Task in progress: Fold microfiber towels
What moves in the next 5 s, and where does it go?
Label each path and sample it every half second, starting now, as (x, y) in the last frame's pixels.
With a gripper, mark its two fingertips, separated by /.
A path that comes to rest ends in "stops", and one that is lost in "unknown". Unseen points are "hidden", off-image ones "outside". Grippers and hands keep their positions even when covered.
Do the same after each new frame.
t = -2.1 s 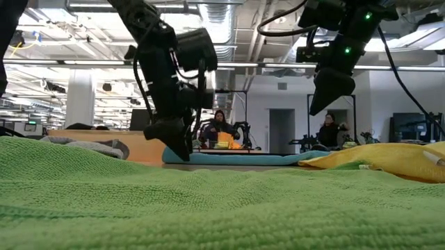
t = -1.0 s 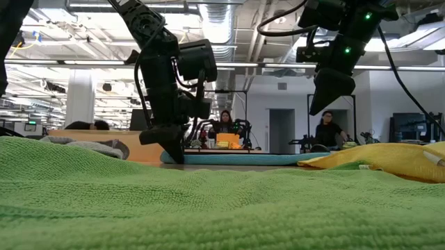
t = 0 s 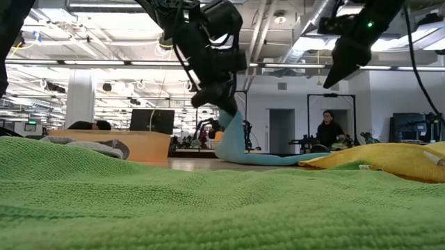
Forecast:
blue microfiber towel: (254, 147) (261, 144) (267, 138) (272, 135) (279, 139) (281, 142) (283, 144) (285, 145) stops
robot's left gripper: (238, 115)/(238, 115) (251, 103)/(251, 103) (259, 91)/(259, 91) (266, 94)/(266, 94) (286, 93)/(286, 93) (288, 106)/(288, 106) (292, 102)/(292, 102) (301, 113)/(301, 113) (302, 113)/(303, 113) (302, 111)/(305, 116) (306, 108)/(308, 115)

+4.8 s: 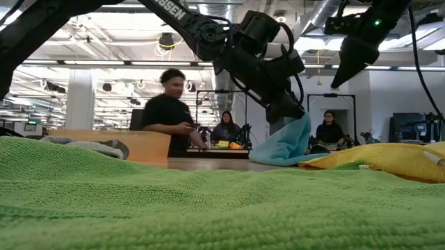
blue microfiber towel: (287, 145) (288, 146) (289, 147) (289, 147) (289, 147) (289, 147) (289, 147) (289, 149) (290, 149) (297, 149) (302, 150)
robot's left gripper: (304, 108)/(306, 115) (304, 103)/(306, 110) (296, 122)/(297, 126) (275, 113)/(275, 115) (242, 101)/(240, 99) (215, 79)/(214, 77) (201, 71)/(201, 70) stops
robot's right gripper: (333, 88)/(335, 85) (333, 88)/(335, 85) (333, 88)/(335, 85) (330, 86)/(334, 85) (319, 98)/(320, 98) (308, 110)/(310, 109) (298, 120)/(301, 117) (302, 138)/(305, 133) (304, 130)/(306, 127) (328, 134)/(328, 133) (329, 140)/(331, 139)

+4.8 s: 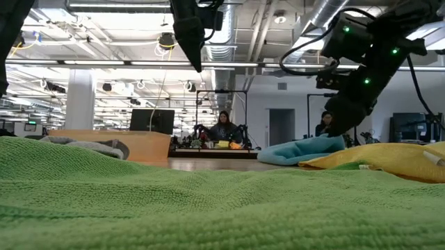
robot's left gripper: (200, 72)/(200, 71) (200, 72)/(200, 71) (204, 73)/(204, 71) (230, 106)/(234, 101) (235, 128)/(243, 121) (257, 145)/(265, 137) (258, 155)/(266, 148) (264, 158)/(273, 150) (263, 160)/(272, 153) (264, 160)/(273, 152) (267, 160)/(277, 153)
robot's right gripper: (330, 139)/(330, 139) (328, 141)/(332, 138) (326, 122)/(331, 116) (328, 81)/(331, 81) (329, 76)/(330, 76) (331, 75)/(331, 75) stops

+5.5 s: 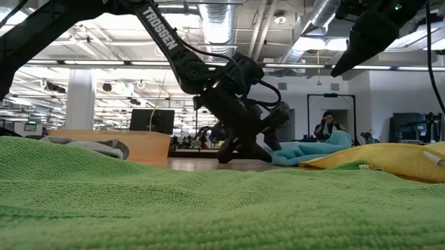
blue microfiber towel: (311, 150) (309, 149) (299, 145) (262, 134) (224, 125) (190, 122) (156, 118) (146, 117) (151, 119) (153, 121) (141, 122)
robot's left gripper: (275, 162)/(284, 157) (278, 158)/(278, 158) (270, 131)/(270, 131) (246, 109)/(246, 109) (217, 83)/(217, 83) (176, 76)/(176, 76) (148, 79)/(148, 79) (161, 81)/(161, 81) (165, 83)/(165, 83) (139, 96)/(139, 96) (116, 109)/(116, 109)
robot's right gripper: (333, 75)/(333, 76) (333, 75)/(333, 76) (333, 76)/(333, 76) (333, 76)/(333, 76) (334, 76)/(333, 76) (334, 76)/(333, 76) (327, 71)/(327, 72) (321, 68)/(322, 69) (319, 72)/(322, 73) stops

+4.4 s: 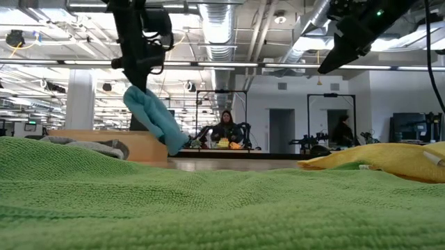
blue microfiber towel: (155, 120) (143, 122) (131, 125) (124, 132) (119, 140) (115, 145) stops
robot's left gripper: (143, 96)/(143, 96) (119, 104)/(119, 104) (107, 120)/(107, 120) (94, 132)/(94, 132) (92, 136)/(92, 136) (87, 134)/(91, 139) (106, 109)/(112, 110) (103, 97)/(104, 88) (100, 96)/(97, 84) stops
robot's right gripper: (319, 73)/(322, 73) (319, 73)/(322, 73) (318, 72)/(321, 72) (318, 72)/(321, 72) (318, 72)/(321, 72) (318, 72)/(321, 72) (322, 70)/(320, 73) (338, 88)/(322, 95) (336, 149)/(316, 149) (337, 180)/(317, 177) (332, 179)/(327, 179)

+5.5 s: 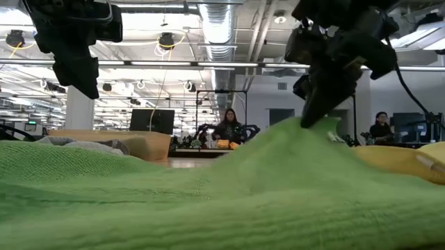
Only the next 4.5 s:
green microfiber towel: (221, 195) (209, 179) (208, 179) (208, 179) (208, 178) (210, 176) (217, 169) (233, 150) (236, 127) (234, 112)
robot's left gripper: (99, 97)/(96, 86) (123, 114)/(123, 105) (160, 159)/(158, 151) (158, 158)/(152, 143) (119, 167)/(112, 152) (139, 158)/(131, 141) (123, 151)/(122, 149) (144, 122)/(144, 122) (173, 70)/(173, 70) (181, 61)/(181, 61)
robot's right gripper: (305, 127)/(305, 128) (305, 113)/(305, 113) (307, 115)/(307, 115) (309, 116)/(308, 116) (311, 117)/(311, 117) (313, 120)/(313, 120) (315, 113)/(315, 113) (306, 95)/(306, 95) (291, 67)/(291, 67) (293, 53)/(293, 52)

